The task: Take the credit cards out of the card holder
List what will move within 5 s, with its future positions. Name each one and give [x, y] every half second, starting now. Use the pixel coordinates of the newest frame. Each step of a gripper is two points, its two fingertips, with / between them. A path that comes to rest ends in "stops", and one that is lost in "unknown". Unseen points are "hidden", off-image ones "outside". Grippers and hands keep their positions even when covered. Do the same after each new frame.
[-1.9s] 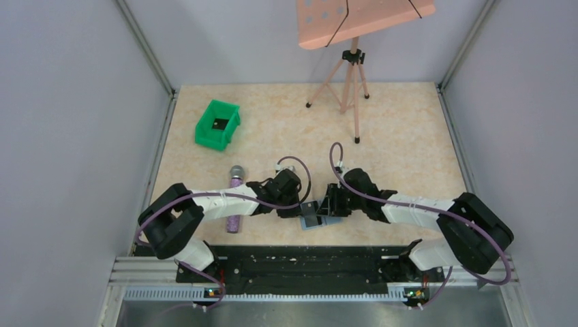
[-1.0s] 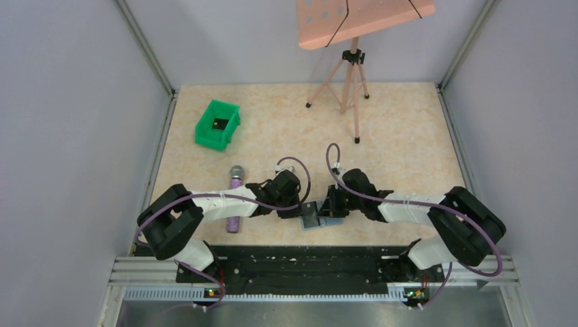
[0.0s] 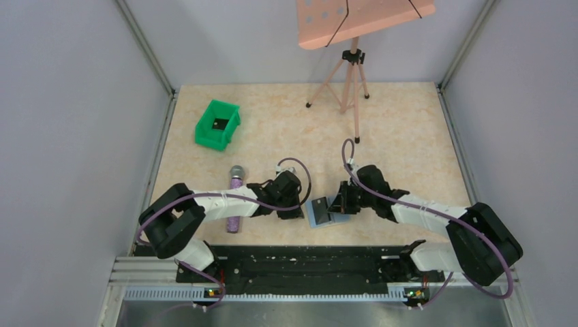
black credit card: [321, 210] [322, 212] [324, 213] [330, 211] [335, 206] [331, 204] [325, 209] [324, 212] [323, 210] [323, 211] [303, 196]
robot's left gripper: [301, 217]/[303, 216] [312, 214]/[315, 213] [314, 214]/[316, 213] [312, 215]/[315, 214] [306, 200]/[323, 200] [306, 190]/[321, 193] [313, 197]/[322, 200] [311, 203]/[317, 206] [310, 204]/[312, 205] [310, 203]/[312, 203] [309, 199]/[309, 199]
robot's right gripper: [328, 210]/[328, 210] [328, 214]/[328, 214] [332, 212]/[332, 212] [338, 211]/[338, 211] [344, 204]/[344, 204] [338, 205]/[338, 205] [332, 209]/[332, 209] stops

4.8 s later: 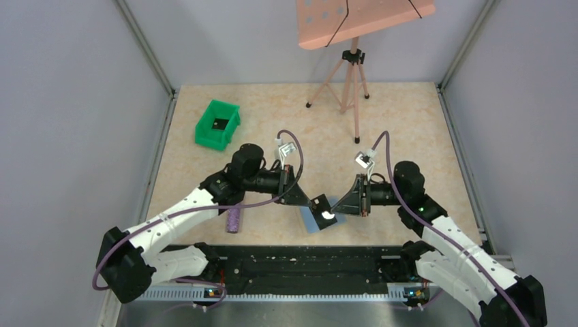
black credit card: [322, 211] [281, 178] [240, 144] [219, 125] [219, 124] [220, 122] [221, 122] [222, 122] [221, 123] hidden [221, 123]
robot's left gripper: [312, 203]/[312, 203] [290, 179]/[290, 179] [227, 134]/[227, 134] [207, 117]/[207, 117] [210, 114]/[210, 114] [216, 115]/[216, 115] [217, 116]/[217, 116] [212, 114]/[217, 113] [215, 109]/[222, 107] [247, 126]/[255, 124] [290, 184]/[297, 183]
robot's right gripper: [331, 209]/[331, 209] [332, 201]/[340, 193] [333, 204]/[343, 198] [331, 205]/[342, 200] [329, 203]/[340, 199] [327, 198]/[338, 194] [326, 197]/[338, 194] [326, 195]/[338, 191] [327, 193]/[342, 193] [332, 197]/[346, 199] [339, 213]/[350, 215]

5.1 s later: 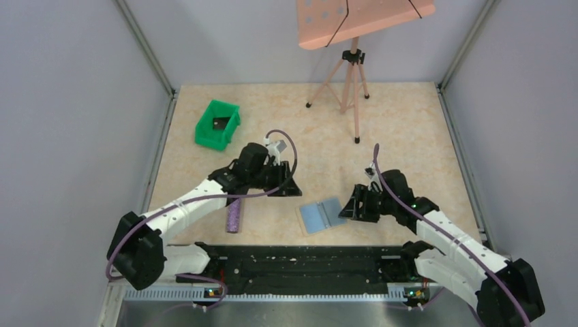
robot's left gripper: [295, 193]/[301, 193] [306, 209]/[312, 209] [301, 221]/[306, 221] [302, 222]/[306, 222] [303, 222]/[306, 222] [304, 221]/[307, 221] [299, 216]/[303, 216] [300, 217]/[303, 217] [308, 211]/[311, 211] [307, 216]/[310, 216] [307, 216]/[310, 216]
robot's right gripper: [339, 215]/[349, 217] [333, 208]/[342, 210] [332, 206]/[342, 208] [331, 206]/[340, 208] [329, 207]/[337, 208] [318, 211]/[325, 212] [318, 206]/[326, 206] [330, 205]/[340, 205] [332, 208]/[343, 208] [329, 211]/[339, 210] [324, 211]/[332, 211]

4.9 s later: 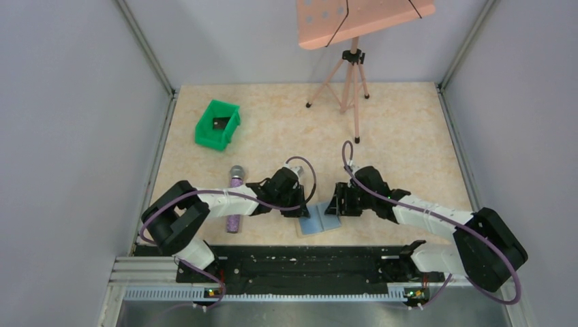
robot's left gripper: [307, 216]/[310, 216] [305, 216]/[308, 216] [299, 213]/[303, 213] [289, 208]/[293, 207] [293, 206]/[297, 206] [271, 192]/[276, 191] [253, 194]/[272, 191] [253, 198]/[271, 194] [269, 209]/[282, 207] [277, 212]/[288, 210] [288, 214]/[295, 213]
robot's right gripper: [325, 212]/[334, 213] [322, 210]/[329, 210] [319, 208]/[325, 209] [311, 212]/[317, 213] [315, 210]/[322, 211] [303, 217]/[318, 215] [300, 219]/[316, 216] [304, 218]/[311, 217] [306, 217]/[314, 216] [321, 216]/[330, 215] [327, 208]/[337, 208]

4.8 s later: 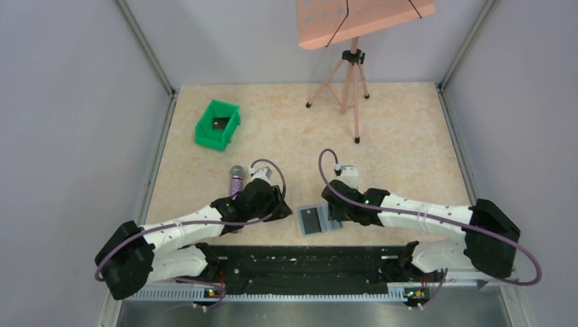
robot's left gripper: [283, 213]/[291, 212] [293, 215]/[298, 214] [298, 219]/[298, 219] [297, 220]/[298, 220] [298, 220]/[298, 220] [299, 220]/[299, 220] [300, 220]/[300, 220] [298, 219]/[299, 219] [294, 219]/[294, 218] [298, 214]/[299, 214] [304, 216]/[305, 216]
robot's right gripper: [330, 212]/[340, 211] [313, 208]/[320, 208] [317, 213]/[322, 213] [316, 216]/[320, 216] [314, 217]/[318, 217] [314, 217]/[318, 217] [318, 220]/[319, 220] [320, 219]/[320, 219] [323, 213]/[323, 213] stops

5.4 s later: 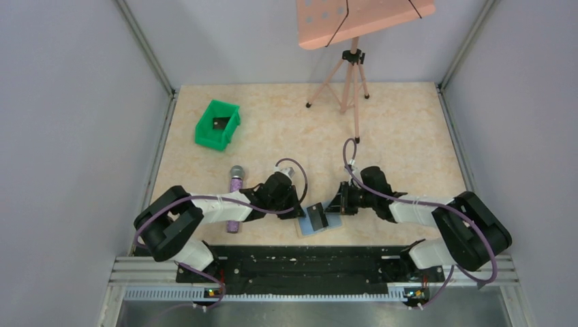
black credit card: [317, 216] [317, 216] [332, 210] [331, 203] [328, 205] [329, 207] [318, 195] [303, 180] [289, 164] [254, 144] [219, 125]
robot's left gripper: [305, 216]/[305, 216] [305, 216]/[306, 216] [305, 216]/[306, 216] [306, 195]/[316, 194] [311, 196]/[319, 197] [319, 202]/[322, 202] [316, 201]/[318, 201] [315, 197]/[315, 197] [280, 162]/[280, 162] [223, 137]/[223, 137] [203, 125]/[203, 125]
robot's right gripper: [324, 211]/[324, 211] [323, 214]/[323, 214] [338, 207]/[338, 207] [337, 199]/[337, 199] [334, 201]/[334, 201] [334, 202]/[334, 202] [335, 204]/[335, 204] [334, 203]/[334, 202] [335, 192]/[342, 188] [335, 193]/[343, 191] [335, 195]/[343, 193]

